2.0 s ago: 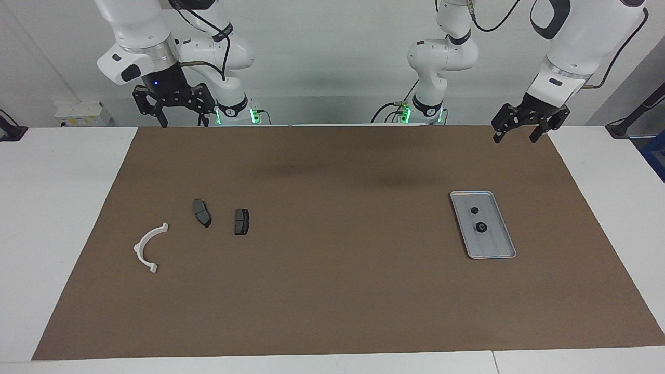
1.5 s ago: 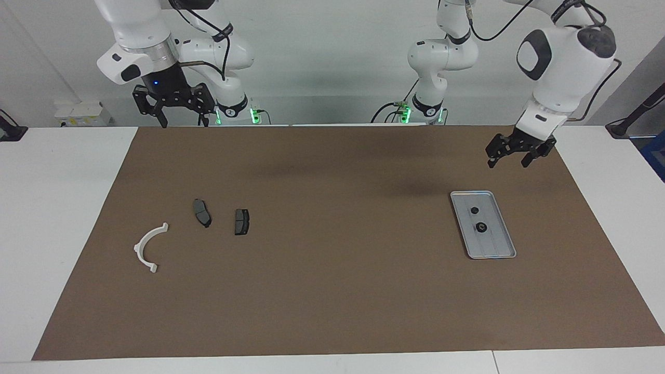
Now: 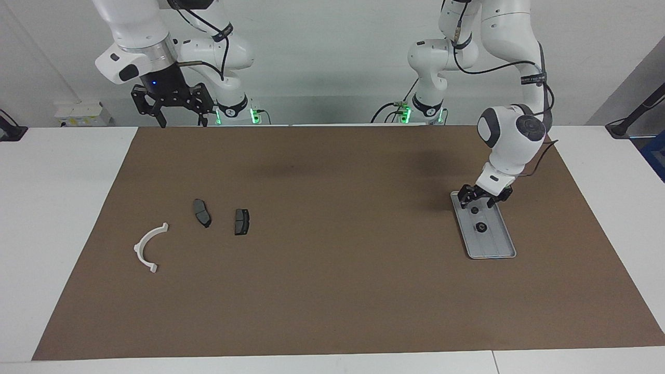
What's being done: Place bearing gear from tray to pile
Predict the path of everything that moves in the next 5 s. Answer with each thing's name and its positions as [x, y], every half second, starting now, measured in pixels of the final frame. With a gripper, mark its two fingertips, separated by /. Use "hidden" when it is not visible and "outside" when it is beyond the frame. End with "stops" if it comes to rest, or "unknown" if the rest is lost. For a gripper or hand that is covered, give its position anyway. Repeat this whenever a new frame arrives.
small black bearing gear: [474, 210] [474, 210] [474, 210] [471, 209] [445, 206] [376, 201] [355, 207] [352, 214] stops
robot's left gripper: [464, 209]/[488, 208] [467, 210]/[486, 209] [473, 211]/[479, 211] [480, 207]/[487, 207] [436, 207]/[443, 205] [367, 201]/[374, 199] [349, 211]/[355, 209] [347, 216]/[353, 214] [348, 219]/[354, 217] [348, 218]/[371, 211] [443, 210]/[473, 205]
robot's right gripper: [165, 125]/[203, 124] [164, 125]/[202, 124] [162, 125]/[200, 124] [158, 125]/[196, 125] [160, 127]/[197, 127] [173, 161]/[208, 161] [182, 191]/[215, 191] [196, 208]/[228, 207] [203, 208]/[235, 206] [205, 207]/[236, 207] [257, 199]/[287, 202]

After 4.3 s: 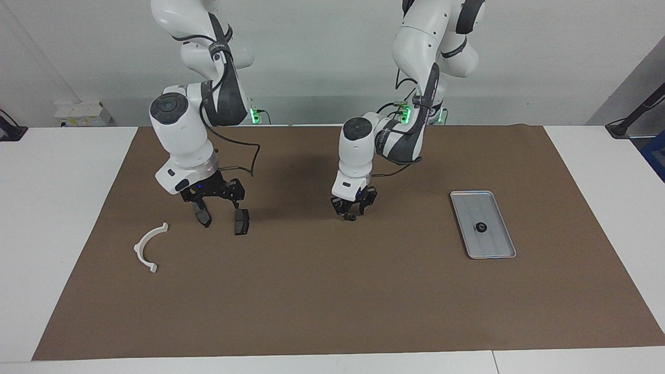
small black bearing gear: [352, 217] [352, 217] [352, 217] [352, 217] [352, 217] [352, 217] [352, 217] [352, 217] [352, 217] [345, 219] [254, 231]
larger black bearing gear: [481, 226] [481, 226] [481, 226] [481, 226] [481, 226] [481, 226] [481, 226] [481, 226] [485, 222] [493, 205] [427, 202]
robot's left gripper: [345, 219]/[360, 215] [403, 209]/[432, 203] [489, 219]/[519, 215] [476, 226]/[504, 224] [475, 225]/[502, 223] [474, 227]/[501, 225] [468, 229]/[494, 228] [476, 230]/[488, 229] [484, 225]/[494, 225] [491, 207]/[503, 207] [418, 205]/[429, 202]
robot's right gripper: [204, 207]/[235, 206] [231, 202]/[262, 204] [291, 195]/[320, 200] [324, 200]/[351, 207] [332, 217]/[359, 224] [337, 217]/[361, 223] [338, 215]/[363, 222] [341, 215]/[362, 221] [348, 218]/[357, 220] [340, 219]/[347, 221] [244, 231]/[252, 233]

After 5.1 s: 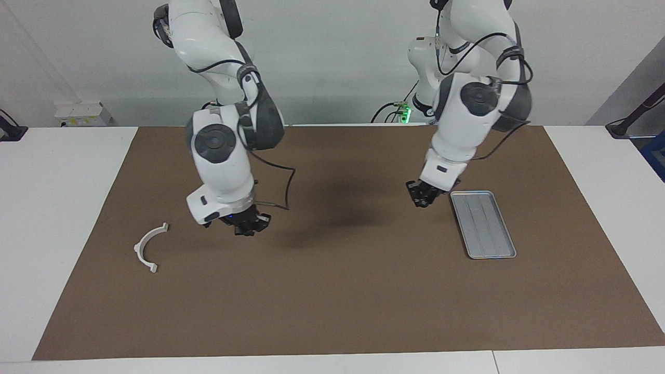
small black bearing gear: [243, 233] [195, 246] [195, 261] stops
larger black bearing gear: [419, 202] [360, 197] [340, 210] stops
robot's left gripper: [405, 204]/[416, 202] [340, 205]/[350, 202] [337, 217]/[346, 214] [337, 219]/[347, 216] [333, 220]/[353, 214] [391, 195]/[420, 187] [532, 147]/[564, 139] [522, 138]/[554, 133] [514, 134]/[547, 130] stops
robot's right gripper: [231, 232]/[240, 234] [186, 250]/[194, 252] [195, 262]/[202, 265] [193, 262]/[204, 265] [178, 258]/[206, 266] [168, 262]/[199, 269] [210, 234]/[238, 247] [295, 208]/[317, 224] [329, 204]/[352, 219] [334, 208]/[357, 222] [332, 210]/[353, 223]

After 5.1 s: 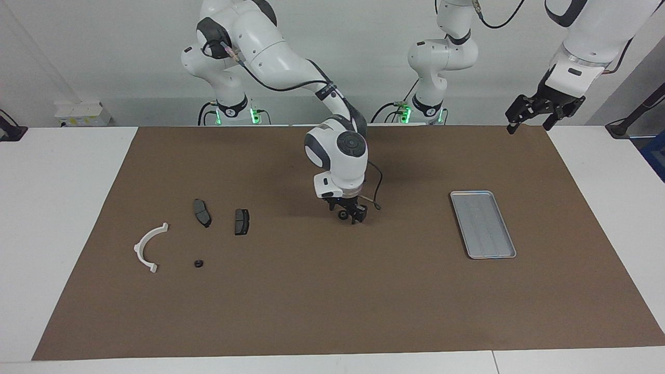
larger black bearing gear: [343, 215] [342, 216] [316, 225] [238, 249] [229, 257] stops
robot's right gripper: [334, 212]/[352, 223] [338, 215]/[346, 220] [310, 222]/[319, 228] [228, 249]/[239, 252] [224, 258]/[235, 260] [224, 260]/[234, 263] [219, 258]/[240, 262] [212, 256]/[241, 262] [199, 251]/[230, 255] [174, 190]/[211, 191] [168, 114]/[207, 115]

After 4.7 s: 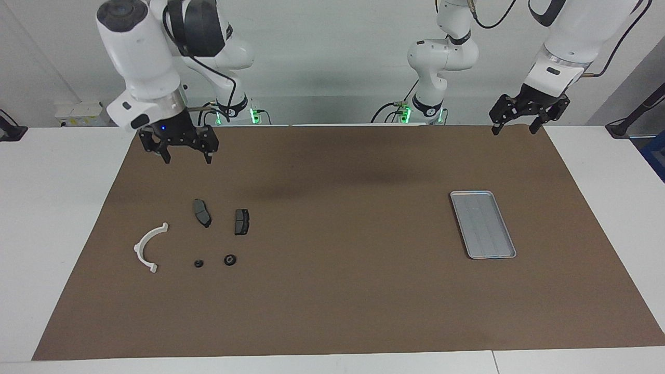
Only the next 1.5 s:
robot's right gripper: [168, 151]/[207, 151] [171, 109]/[210, 109] stops

